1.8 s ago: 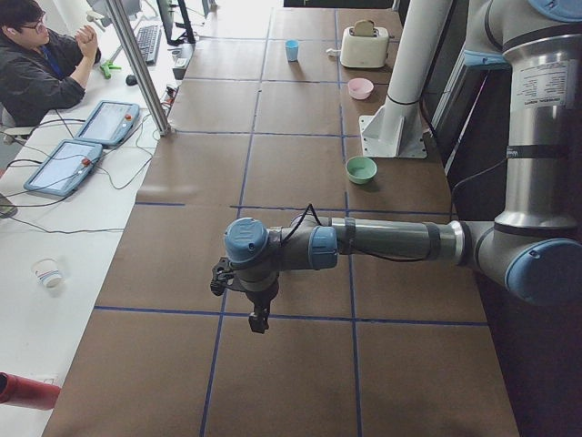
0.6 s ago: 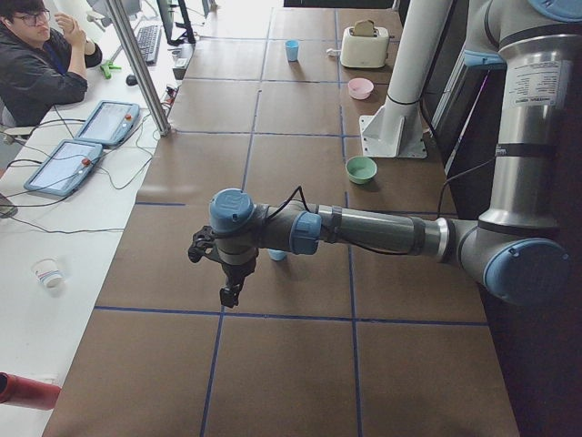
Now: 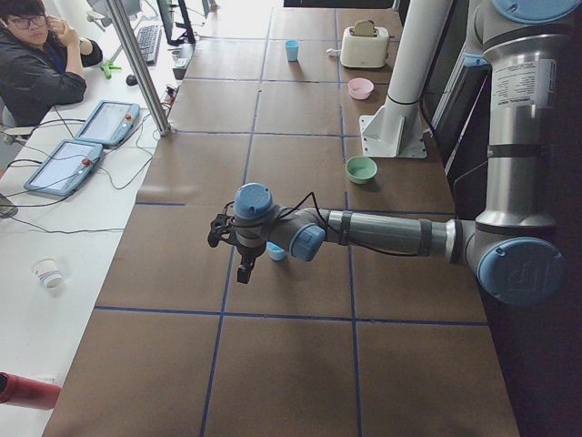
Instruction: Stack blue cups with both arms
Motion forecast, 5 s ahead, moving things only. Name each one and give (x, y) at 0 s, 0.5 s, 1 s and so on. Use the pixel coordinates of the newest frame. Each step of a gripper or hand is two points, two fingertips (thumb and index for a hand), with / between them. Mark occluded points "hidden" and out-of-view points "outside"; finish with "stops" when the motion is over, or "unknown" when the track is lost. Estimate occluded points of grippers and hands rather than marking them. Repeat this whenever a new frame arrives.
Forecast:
light blue cup: (278, 248) (278, 248) (278, 248) (278, 248) (278, 248) (273, 216) (272, 181) (278, 151) (284, 121) stops
human hand on the left: (54, 30)/(48, 19) (52, 31)/(48, 22) (51, 32)/(49, 24) (52, 32)/(49, 24) (53, 33)/(50, 24) (54, 34)/(51, 25) (54, 34)/(52, 25) (54, 34)/(51, 25) (53, 34)/(50, 25) (50, 39)/(52, 32) (48, 45)/(54, 40)
robot's left gripper: (245, 282)/(255, 254) (265, 261)/(269, 236) (275, 263)/(278, 239) (278, 267)/(281, 247) (279, 258)/(280, 256) (280, 238)/(280, 237) (266, 182)/(266, 181) (277, 134)/(277, 134) (288, 126)/(288, 125) (290, 128)/(289, 128) (290, 132)/(288, 120)

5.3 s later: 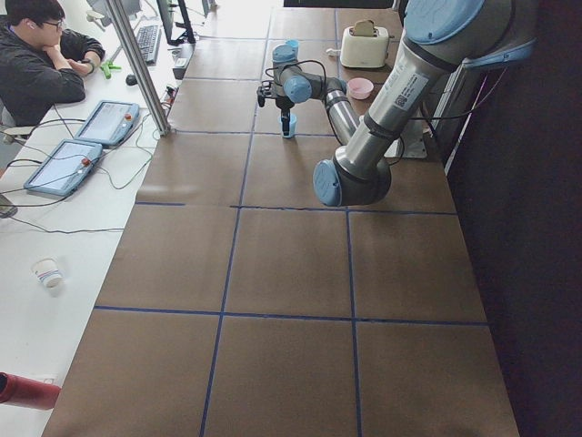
blue cup: (292, 51) (292, 51) (292, 51) (292, 51) (292, 51) (292, 51) (292, 51) (292, 51) (289, 51) (284, 50) (280, 57)
human hand on the left: (46, 48)/(55, 44) (50, 51)/(59, 50) (53, 53)/(62, 56) (54, 55)/(64, 58) stops
robot's left gripper: (288, 133)/(287, 118) (271, 166)/(277, 149) (249, 242)/(260, 218) (276, 319)/(284, 286) (287, 329)/(294, 294) stops
robot's right gripper: (301, 0)/outside (301, 0)/outside (301, 1)/outside (298, 4)/outside (294, 21)/(293, 15) (293, 33)/(293, 26) (292, 41)/(291, 34) (294, 49)/(293, 41) (293, 50)/(292, 47) (291, 48)/(291, 48) (278, 54)/(278, 53)

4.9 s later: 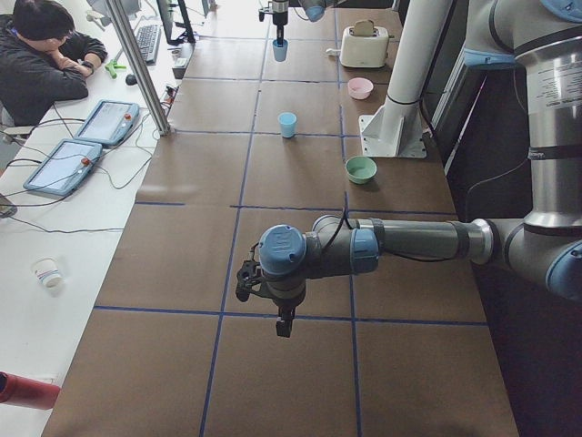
blue cup: (280, 50) (278, 74) (282, 95) (287, 107) (287, 115) (287, 122) stops
robot's left gripper: (289, 328)/(295, 293) (288, 327)/(294, 292) (287, 327)/(293, 292) (287, 327)/(293, 292) (287, 327)/(293, 292) (288, 327)/(293, 292) (286, 325)/(290, 291) (277, 322)/(283, 287) stops
robot's right gripper: (282, 49)/(282, 48) (278, 71)/(278, 71) (285, 97)/(285, 97) (290, 104)/(290, 104) (289, 107)/(290, 104) (282, 103)/(287, 93) (262, 70)/(265, 61) (266, 28)/(264, 20) (291, 4)/outside (307, 2)/outside (307, 2)/outside

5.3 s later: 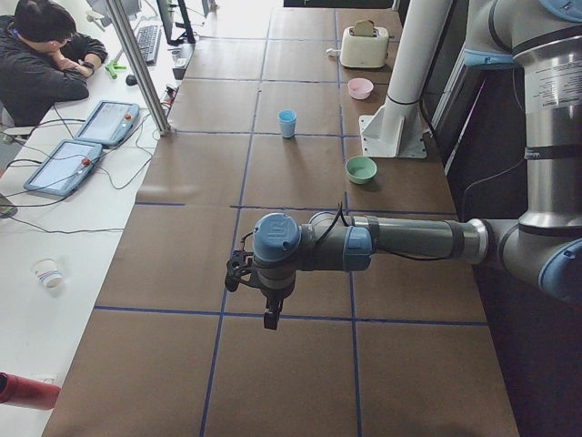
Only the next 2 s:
human hand on the left: (55, 55)/(65, 61) (51, 47)/(63, 44) (49, 42)/(61, 33) stops

